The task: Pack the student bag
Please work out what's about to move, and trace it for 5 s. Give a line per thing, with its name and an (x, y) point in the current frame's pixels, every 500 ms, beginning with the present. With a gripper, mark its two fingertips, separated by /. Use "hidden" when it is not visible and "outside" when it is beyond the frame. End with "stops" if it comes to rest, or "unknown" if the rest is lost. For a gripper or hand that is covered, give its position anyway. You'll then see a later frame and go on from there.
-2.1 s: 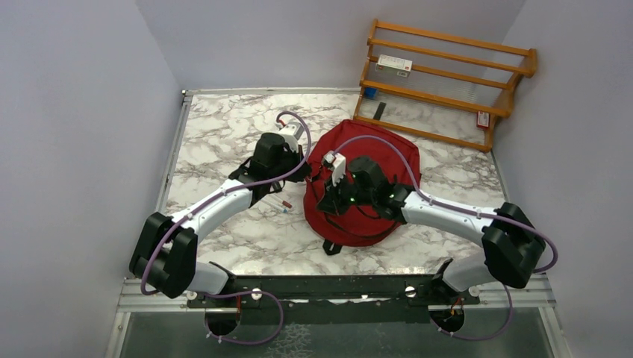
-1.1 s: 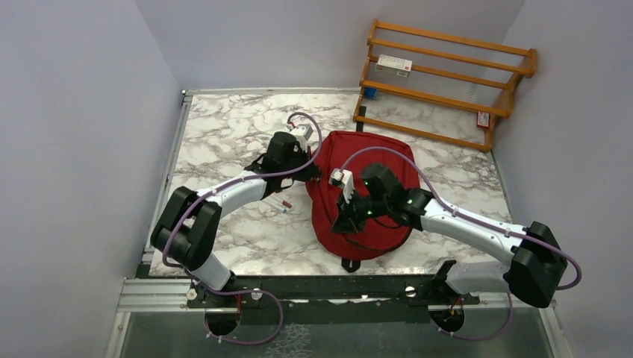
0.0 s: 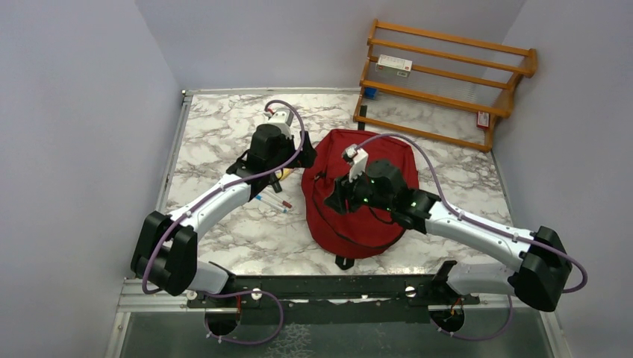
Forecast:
robot's left gripper: (291, 151)/(316, 153) (297, 160)/(321, 163) (306, 170)/(331, 175) (321, 174)/(342, 183) (347, 204)/(362, 216) (348, 217)/(361, 228) stops
robot's right gripper: (325, 199)/(334, 192) (373, 171)/(386, 172) (397, 171)/(408, 173) (392, 179)/(399, 180) (391, 182)/(395, 183) (392, 181)/(392, 181) (380, 175)/(380, 175) (363, 173)/(363, 173) (343, 170)/(343, 170) (319, 172)/(319, 172) (311, 173)/(311, 173)

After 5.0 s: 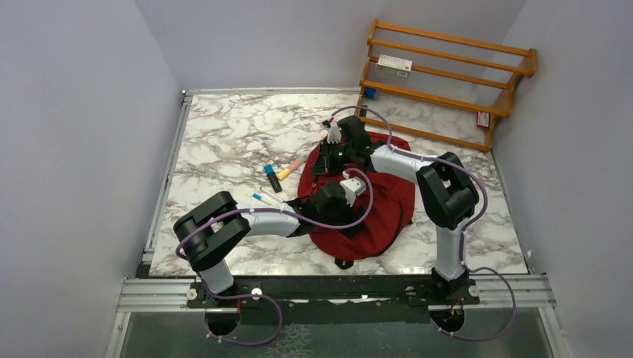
red backpack: (358, 195) (358, 195) (359, 195) (359, 195) (360, 195) (363, 193) (384, 158) (386, 164) (378, 185) stops
robot's left gripper: (348, 215)/(363, 228) (347, 213)/(364, 227) (327, 186)/(352, 195) (303, 204)/(330, 206) (309, 211)/(331, 213) (321, 204)/(321, 204) (348, 150)/(348, 150) (355, 118)/(355, 118) (352, 136)/(352, 136) (322, 114)/(341, 119) (367, 166)/(388, 175)
robot's right gripper: (310, 173)/(311, 173) (321, 138)/(330, 134) (373, 135)/(392, 131) (372, 131)/(387, 126) (370, 142)/(374, 140) (381, 137)/(381, 137) (421, 113)/(421, 113) (440, 142)/(440, 142) (439, 167)/(444, 170) (439, 132)/(453, 140) (420, 161)/(432, 168)

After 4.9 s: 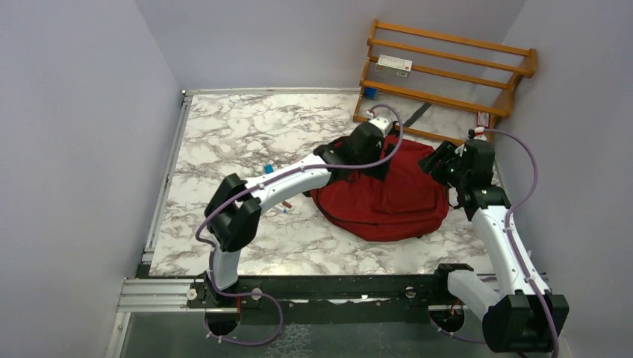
robot's left gripper: (365, 159)/(386, 168) (366, 174)/(384, 181) (370, 178)/(373, 179) (359, 180)/(359, 180) (360, 181)/(360, 181) (362, 182)/(362, 182) (363, 183)/(363, 183) (365, 184)/(365, 184) (359, 178)/(363, 179) (296, 151)/(307, 152) (282, 153)/(297, 158)
robot's right gripper: (420, 161)/(432, 168) (419, 167)/(430, 174) (413, 171)/(424, 176) (389, 170)/(400, 172) (365, 176)/(378, 174) (373, 182)/(386, 181) (380, 180)/(380, 180) (387, 166)/(387, 166) (389, 170)/(389, 170) (386, 172)/(386, 172) (385, 175)/(385, 175)

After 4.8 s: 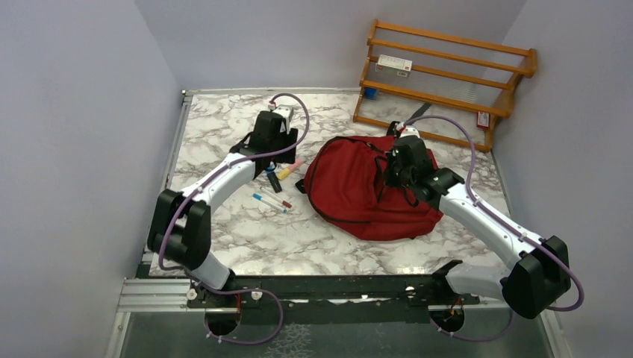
yellow and orange highlighter: (291, 169) (291, 169) (290, 168) (302, 159) (318, 148) (346, 164) (370, 178) (382, 174) hidden hidden hidden
robot's left gripper: (279, 150)/(295, 153) (281, 161)/(295, 167) (284, 167)/(292, 171) (289, 165)/(293, 167) (316, 145)/(320, 146) (352, 187)/(355, 188) (370, 180)/(373, 181) (386, 176)/(389, 177) (388, 178)/(397, 177) (380, 177)/(389, 176) (333, 153)/(342, 153)

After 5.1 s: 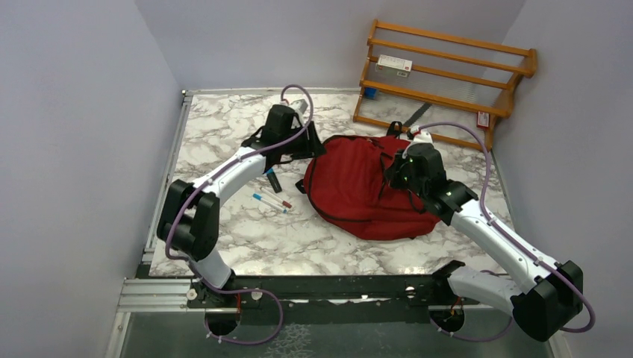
black highlighter with blue cap: (273, 178) (273, 178) (273, 178) (273, 178) (277, 178) (309, 154) (350, 168) (369, 182) hidden hidden hidden
robot's left gripper: (315, 152)/(326, 151) (274, 163)/(286, 161) (266, 170)/(277, 168) (267, 179)/(276, 177) (274, 177)/(281, 175) (308, 154)/(314, 154) (353, 166)/(358, 168) (370, 184)/(374, 187) (380, 180)/(384, 182) (390, 179)/(394, 179) (386, 179)/(395, 179)

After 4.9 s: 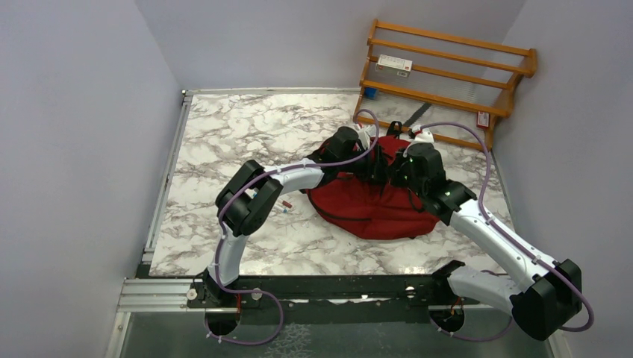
robot's left gripper: (386, 179)/(396, 179) (379, 178)/(390, 179) (374, 175)/(383, 178) (379, 176)/(384, 177) (377, 179)/(381, 180) (373, 176)/(377, 177) (375, 181)/(379, 182) (387, 175)/(390, 176) (374, 179)/(377, 180) (316, 161)/(321, 161) (273, 188)/(282, 185)

